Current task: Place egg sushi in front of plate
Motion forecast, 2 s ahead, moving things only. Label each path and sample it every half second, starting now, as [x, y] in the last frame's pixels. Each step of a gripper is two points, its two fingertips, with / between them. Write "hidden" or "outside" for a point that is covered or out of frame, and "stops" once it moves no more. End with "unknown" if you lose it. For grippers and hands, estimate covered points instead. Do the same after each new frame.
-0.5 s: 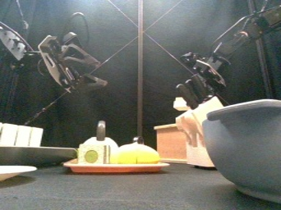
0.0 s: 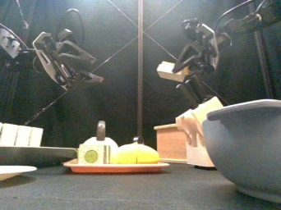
yellow and white egg sushi: [173, 71] [163, 45] [133, 57] [108, 93] [103, 160]
left gripper: [95, 60]/[103, 80] [89, 57]/[97, 77] [88, 56]/[96, 76] stops
right gripper: [173, 71]/[179, 74] [166, 44]/[173, 54] [143, 60]/[147, 69] [120, 102]/[124, 105] [122, 103]/[119, 119]

